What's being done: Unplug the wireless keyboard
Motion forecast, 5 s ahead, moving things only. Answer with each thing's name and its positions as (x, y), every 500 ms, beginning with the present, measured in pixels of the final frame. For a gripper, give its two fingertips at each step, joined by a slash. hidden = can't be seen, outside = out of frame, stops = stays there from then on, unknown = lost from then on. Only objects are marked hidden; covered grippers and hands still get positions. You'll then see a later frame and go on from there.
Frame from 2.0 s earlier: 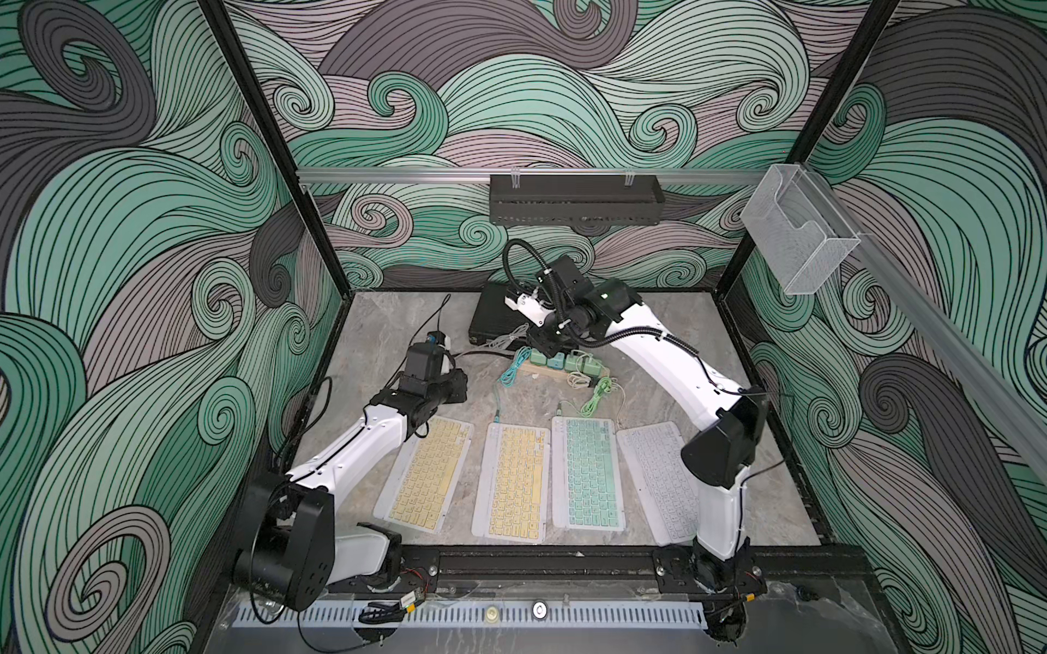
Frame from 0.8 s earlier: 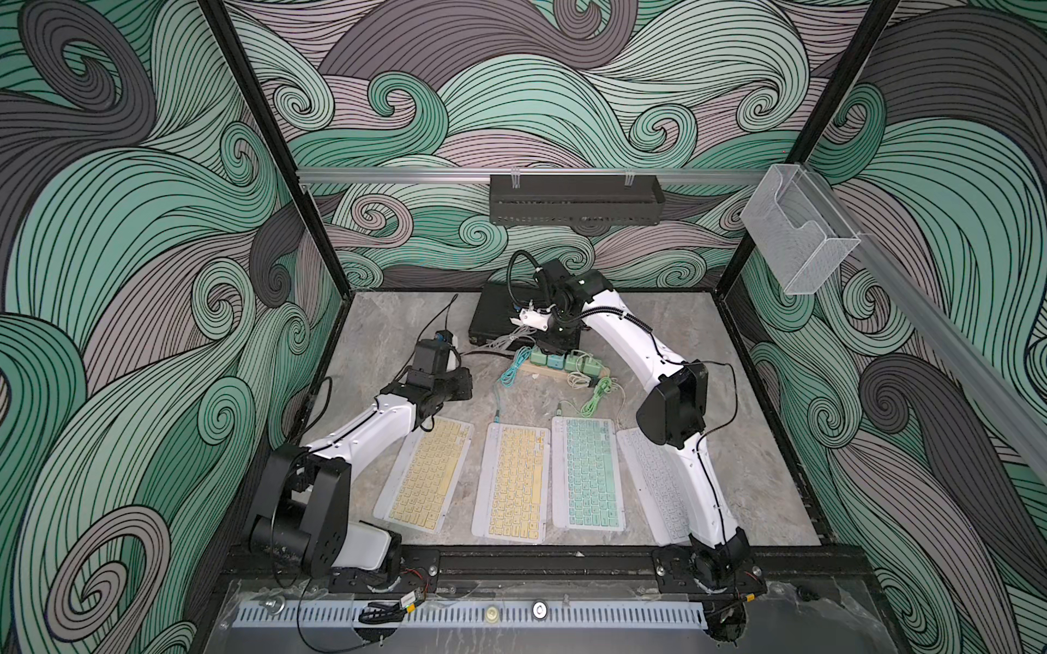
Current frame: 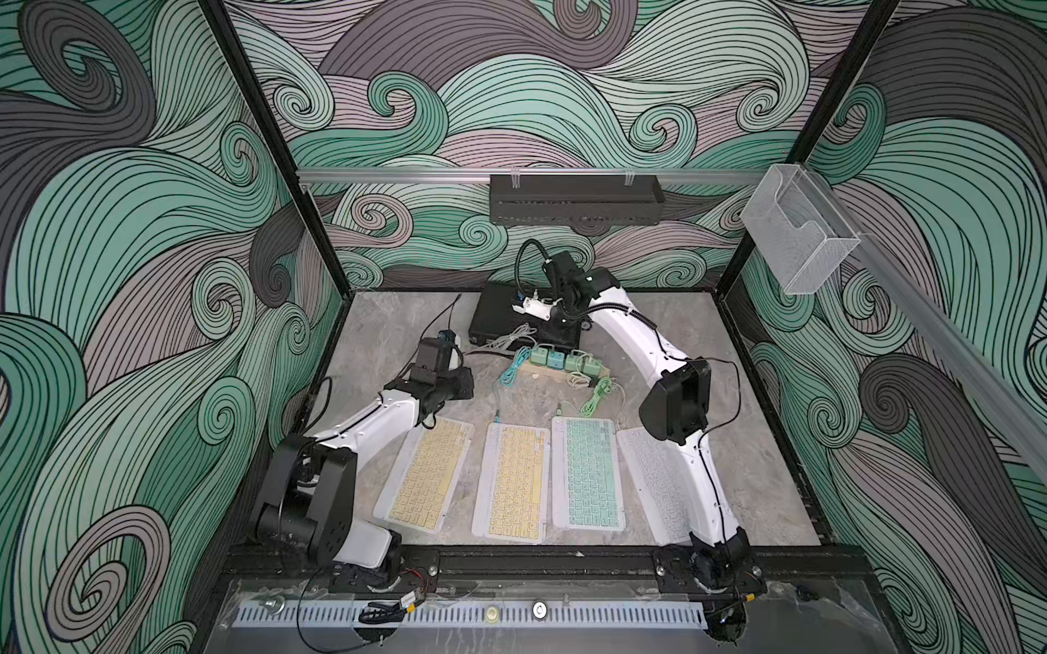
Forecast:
green charger plug: (538, 356) (538, 356) (538, 360) (538, 368) (536, 371) (535, 371) (535, 371) (535, 371) (535, 371) (532, 377) (531, 381)
thin white charging cable: (507, 340) (507, 341) (506, 347) (501, 365) (494, 382) (492, 384) (492, 384) hidden hidden hidden hidden
coiled teal cable: (514, 366) (514, 366) (512, 368) (511, 373) (513, 375) (514, 374) (514, 374) (515, 374) hidden hidden (529, 398)
robot's left gripper: (465, 380)/(473, 379) (466, 380)/(474, 380) (466, 380)/(475, 380) (467, 381)/(475, 380) (468, 380)/(476, 380) (471, 379)/(484, 380) (493, 379)/(507, 391) (496, 380)/(508, 399) (499, 362)/(511, 382) (509, 362)/(511, 365) (509, 381)/(511, 384)
robot's right gripper: (545, 335)/(549, 327) (547, 340)/(552, 328) (543, 355)/(547, 340) (539, 372)/(543, 352) (537, 366)/(541, 353) (555, 347)/(567, 334) (580, 377)/(603, 362) (586, 375)/(611, 361) (587, 373)/(611, 359) (588, 372)/(611, 359) (586, 379)/(605, 366)

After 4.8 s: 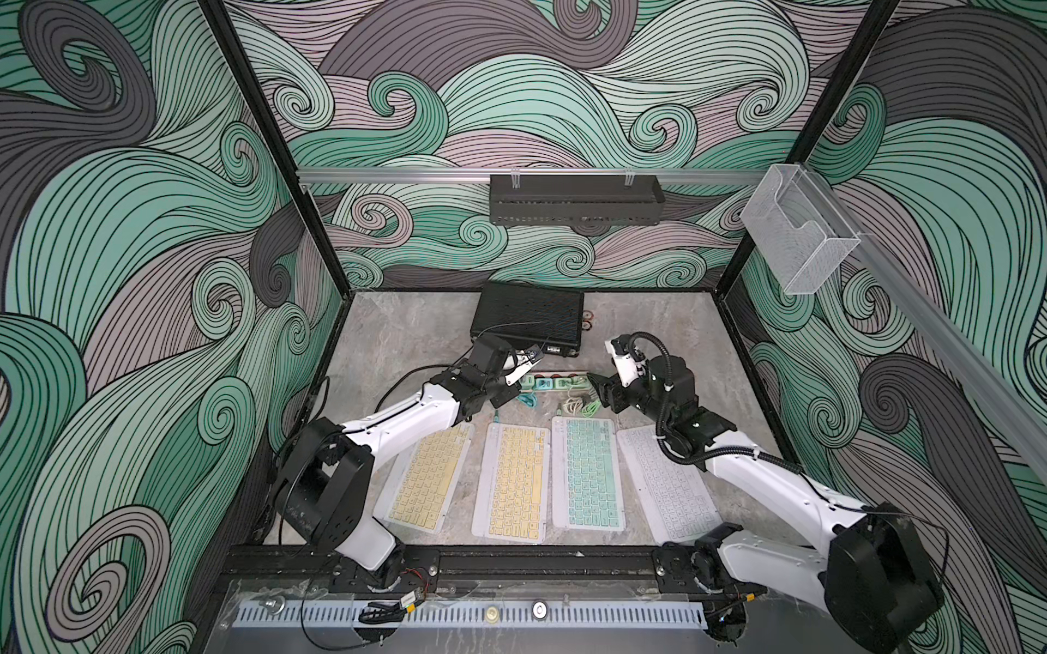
robot's left gripper: (511, 372)/(513, 375) (512, 367)/(514, 371) (499, 354)/(512, 372) (456, 352)/(489, 364) (439, 369)/(478, 368) (443, 374)/(481, 372) stops
robot's right gripper: (588, 375)/(611, 361) (580, 385)/(595, 372) (570, 366)/(581, 351) (563, 347)/(570, 330) (542, 376)/(543, 354) (535, 388)/(532, 369) (528, 380)/(526, 358) (532, 375)/(531, 354) (532, 368)/(534, 344) (528, 378)/(529, 357) (527, 379)/(527, 362)

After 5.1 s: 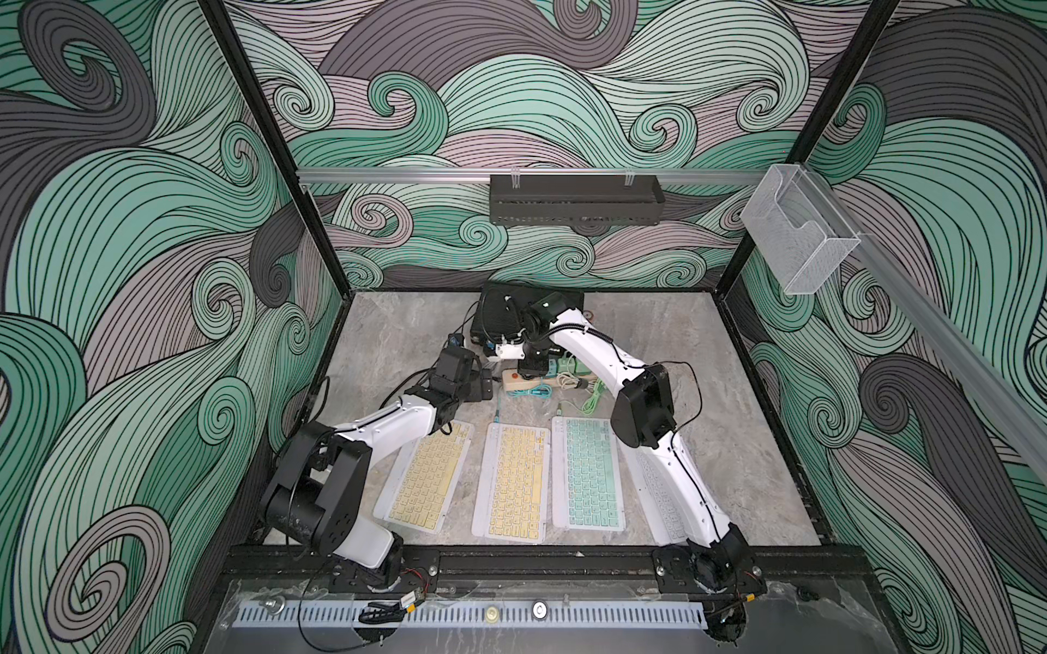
robot's left gripper: (450, 378)/(487, 377) (452, 379)/(488, 377) (461, 376)/(493, 375) (473, 379)/(501, 378) (495, 378)/(508, 376) (509, 369)/(511, 368) (520, 370)/(520, 370) stops

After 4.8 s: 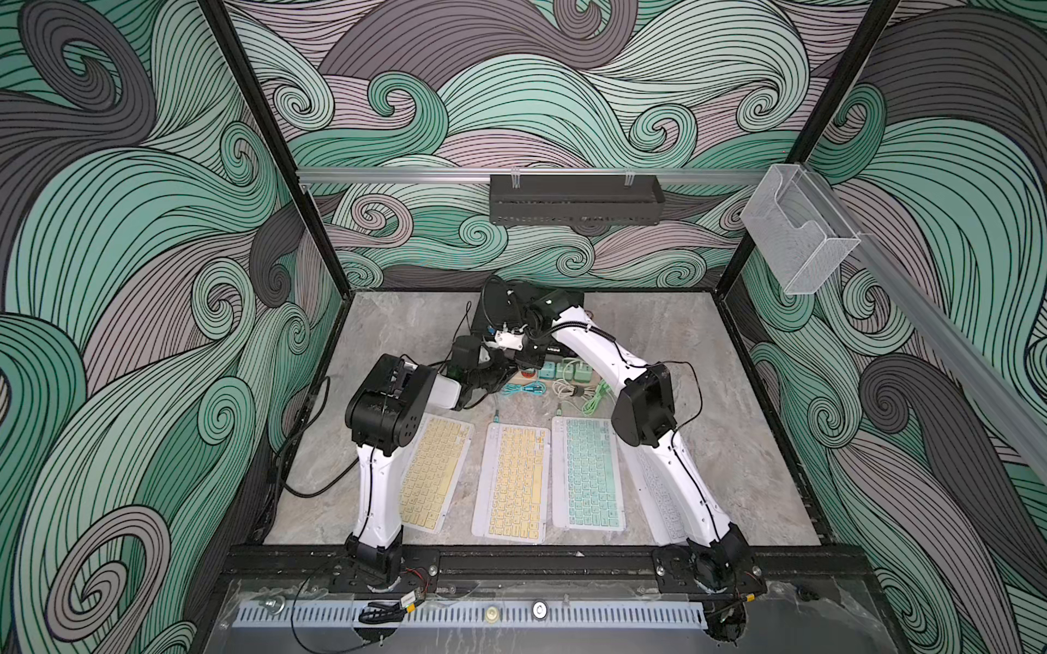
thin white charging cable: hidden hidden hidden hidden (445, 370) (442, 373) (435, 377) (427, 380) stops
robot's left gripper: (521, 369)/(521, 369) (521, 369)/(521, 369) (506, 383)/(509, 380) (467, 381)/(471, 379) (428, 390)/(435, 385) (408, 394)/(418, 385) (394, 397)/(404, 385) (388, 403)/(398, 389) (395, 403)/(407, 389) (403, 405)/(418, 371) (404, 404)/(413, 367)
robot's right gripper: (523, 367)/(525, 358) (520, 365)/(522, 356) (512, 363)/(515, 354) (480, 376)/(484, 366) (464, 375)/(469, 366) (459, 400)/(465, 393) (440, 384)/(446, 375) (433, 396)/(438, 387) (434, 402)/(440, 394) (436, 399)/(441, 390) (439, 408)/(444, 399)

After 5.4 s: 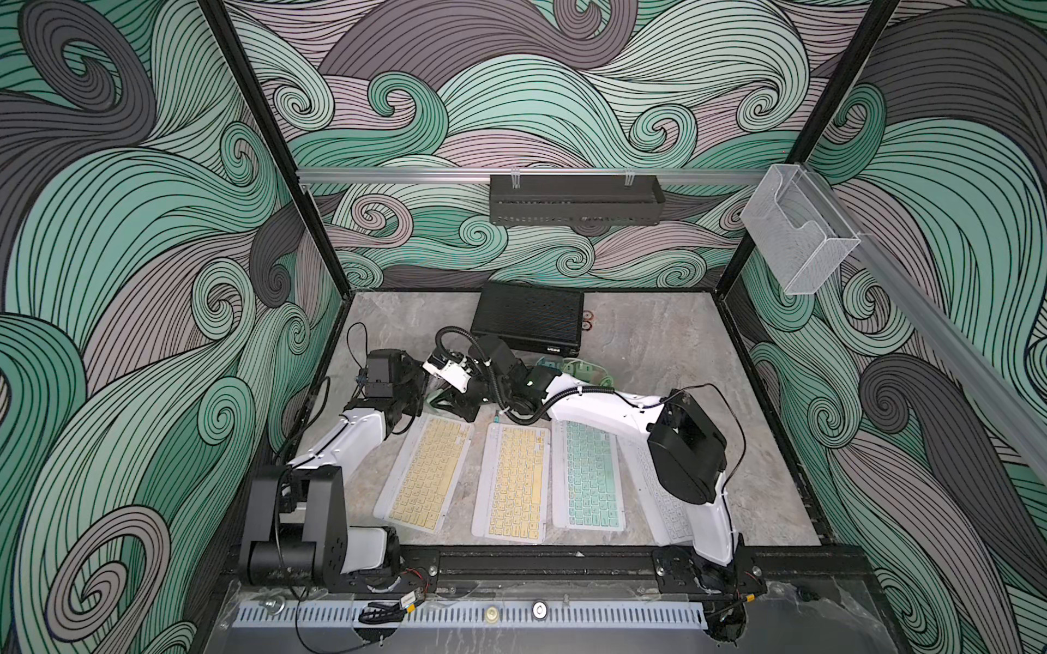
green charger plug: (440, 404) (435, 403) (420, 404) (432, 410) (446, 406) (461, 401) stops
thin white charging cable: (425, 389) (422, 389) (410, 387) (407, 386) (425, 380) (445, 374) (455, 371) stops
robot's left gripper: (422, 394)/(428, 365) (415, 389)/(418, 370) (343, 407)/(353, 379) (349, 426)/(362, 398) (360, 420)/(374, 395) (362, 418)/(376, 393) (361, 417)/(375, 392) (368, 412)/(385, 387) (390, 392)/(410, 373) (441, 389)/(463, 382) (464, 393)/(482, 388)
robot's right gripper: (433, 402)/(438, 393) (435, 403)/(440, 394) (404, 407)/(408, 398) (428, 408)/(434, 401) (442, 399)/(453, 390) (455, 396)/(471, 380) (469, 393)/(484, 378) (451, 391)/(464, 380) (484, 376)/(497, 366) (569, 366)/(595, 358) (599, 382)/(624, 376)

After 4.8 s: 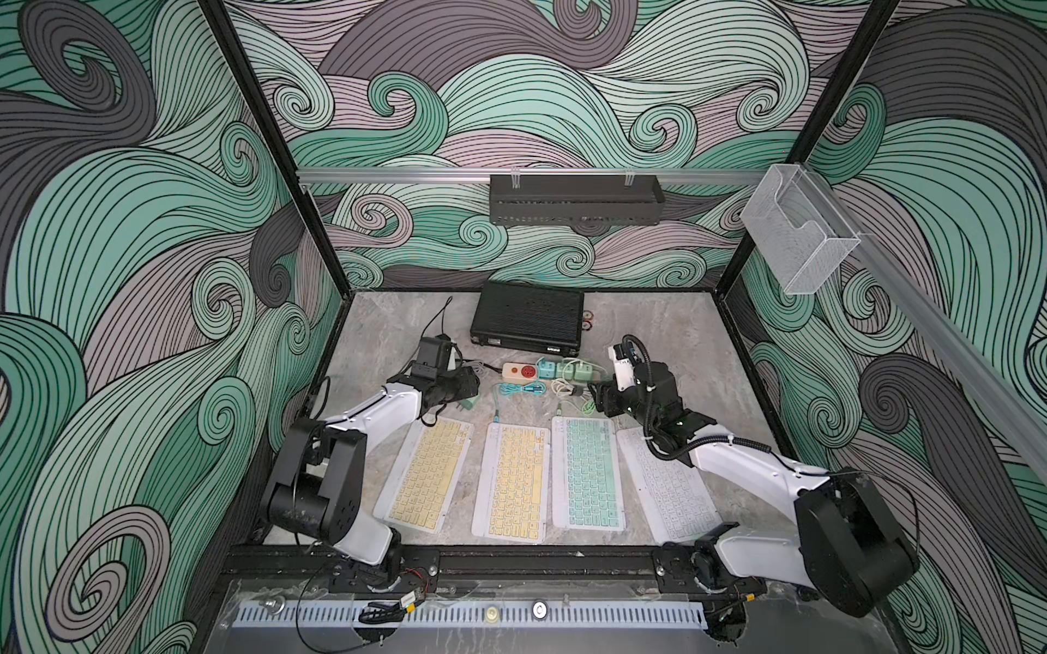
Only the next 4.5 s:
robot's left gripper: (461, 387)/(479, 382) (471, 390)/(488, 386) (480, 392)/(497, 388) (469, 399)/(485, 395) (463, 398)/(479, 393) (488, 394)/(504, 390) (487, 397)/(506, 393) (483, 404)/(502, 400) (490, 405)/(510, 403) (500, 402)/(507, 402)
robot's right gripper: (588, 383)/(612, 377) (609, 382)/(636, 378) (608, 376)/(633, 372) (586, 368)/(608, 367) (547, 402)/(565, 397) (575, 416)/(594, 412) (618, 423)/(640, 422) (624, 411)/(645, 410) stops

